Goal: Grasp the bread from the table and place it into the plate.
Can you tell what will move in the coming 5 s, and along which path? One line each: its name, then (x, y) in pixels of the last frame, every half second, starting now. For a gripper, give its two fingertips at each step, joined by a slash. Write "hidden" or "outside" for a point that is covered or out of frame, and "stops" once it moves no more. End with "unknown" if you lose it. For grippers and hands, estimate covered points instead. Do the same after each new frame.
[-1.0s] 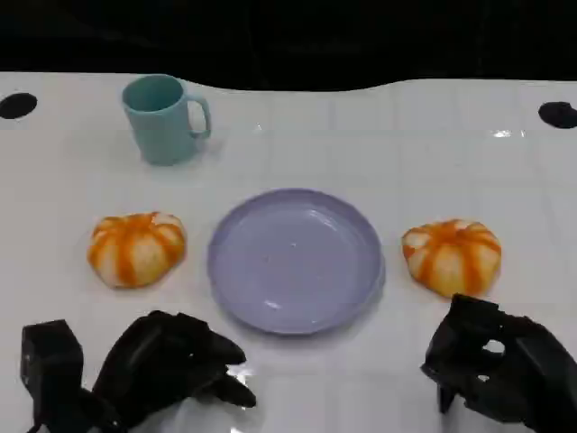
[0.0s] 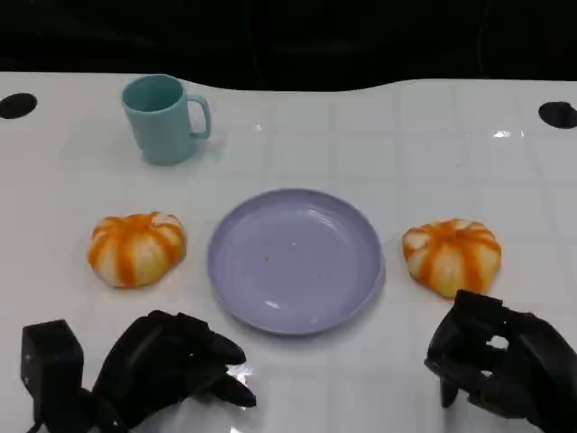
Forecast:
orange-striped bread bun: (452, 257) (452, 257) (452, 257) (452, 257) (452, 257) (451, 257) (449, 256) (442, 253) (436, 227) (402, 214) (333, 235)
right gripper: (426, 363)/(431, 355) (440, 335)/(421, 297) (456, 338)/(430, 267) (466, 333)/(433, 243) (465, 315)/(428, 228) (461, 306)/(426, 225) (455, 303)/(426, 231) (445, 296)/(423, 242) (441, 272)/(422, 220) (410, 260)/(389, 207) (351, 277)/(319, 226)

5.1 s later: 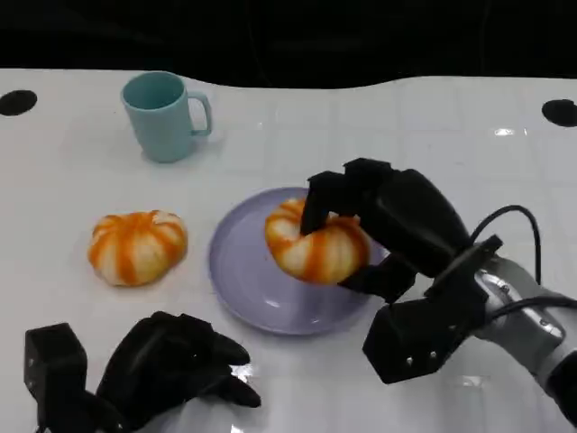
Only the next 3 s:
orange-striped bread bun: (317, 241) (297, 260) (271, 261) (262, 300) stops
right gripper: (338, 282)/(303, 232) (317, 299)/(280, 248) (296, 290)/(255, 217) (309, 290)/(269, 203) (345, 303)/(311, 217) (382, 335)/(366, 285) (419, 366)/(422, 352)

